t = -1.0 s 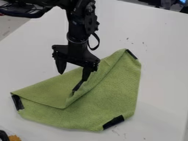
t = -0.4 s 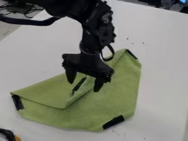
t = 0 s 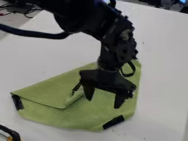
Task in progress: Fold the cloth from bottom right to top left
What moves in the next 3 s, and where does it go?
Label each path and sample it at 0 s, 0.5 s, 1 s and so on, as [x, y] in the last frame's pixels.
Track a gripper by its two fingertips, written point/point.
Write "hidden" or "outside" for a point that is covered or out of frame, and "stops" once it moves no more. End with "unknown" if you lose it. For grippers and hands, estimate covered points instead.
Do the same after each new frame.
green cloth with black tape: [88, 96] [88, 96] [88, 96] [87, 98] [82, 92] [79, 84] [78, 80]
black robot gripper: [90, 101]/[117, 108] [97, 112]/[120, 120] [104, 123]/[124, 131] [110, 126]/[117, 128] [108, 108]/[114, 109] [91, 77]/[96, 77] [80, 70]/[85, 70]

